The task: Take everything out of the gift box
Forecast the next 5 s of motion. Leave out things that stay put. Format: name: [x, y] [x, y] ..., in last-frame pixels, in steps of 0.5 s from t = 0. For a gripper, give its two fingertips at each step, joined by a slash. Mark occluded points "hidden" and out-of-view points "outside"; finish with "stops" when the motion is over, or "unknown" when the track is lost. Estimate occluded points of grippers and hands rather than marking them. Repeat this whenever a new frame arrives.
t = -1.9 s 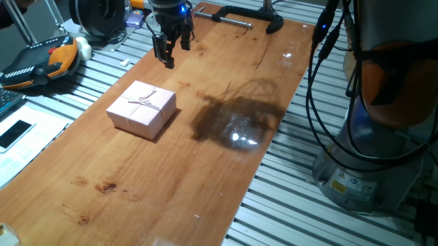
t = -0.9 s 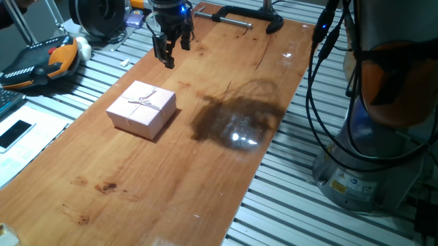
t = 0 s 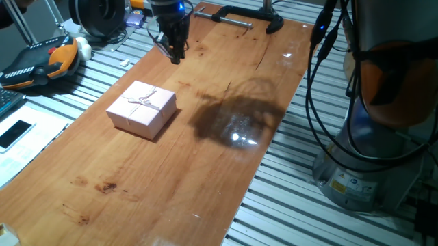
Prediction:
black two-finger gripper: [176, 63]/[181, 58] [169, 66]/[173, 62] [159, 74]/[163, 71] [154, 82]/[157, 79] [151, 87]/[154, 84] [149, 90]/[153, 87] [149, 93]/[153, 90] [150, 101]/[153, 98] [149, 100]/[153, 97] stops

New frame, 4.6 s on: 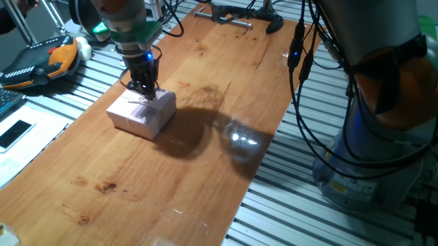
black two-finger gripper: [149, 100]/[153, 97] [146, 99]/[152, 94] [138, 103]/[146, 96] [138, 104]/[146, 97] [137, 105]/[145, 98] [137, 107]/[145, 99] [138, 106]/[144, 101] [140, 105]/[143, 102] [140, 105]/[143, 102] [139, 100]/[142, 97] [138, 95]/[141, 93]

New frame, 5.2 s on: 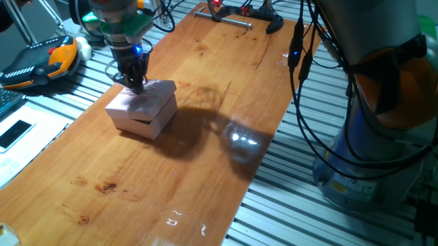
pink gift box lid: [141, 100] [139, 101] [139, 101] [139, 101] [139, 102] [133, 108] [125, 117] [120, 124] [121, 133] [120, 142] [117, 146]
black two-finger gripper: [138, 94]/[141, 91] [136, 94]/[139, 92] [136, 94]/[139, 92] [136, 94]/[139, 92] [136, 95]/[139, 92] [129, 101]/[133, 98] [120, 109]/[124, 106] [115, 116]/[119, 113] [116, 126]/[120, 122] [116, 134]/[120, 131] [112, 140]/[116, 137]

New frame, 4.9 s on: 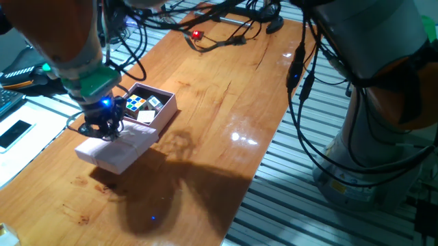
pink gift box lid: [117, 146] [116, 148] [117, 151] [119, 153] stops
black two-finger gripper: [112, 139]/[116, 136] [112, 142]/[116, 139] [113, 146]/[117, 143] [114, 149]/[119, 144] [111, 152]/[123, 142] [110, 145]/[124, 133] [113, 124]/[127, 112] [118, 112]/[133, 102] [121, 111]/[136, 99] [123, 111]/[139, 97] [125, 110]/[142, 95]

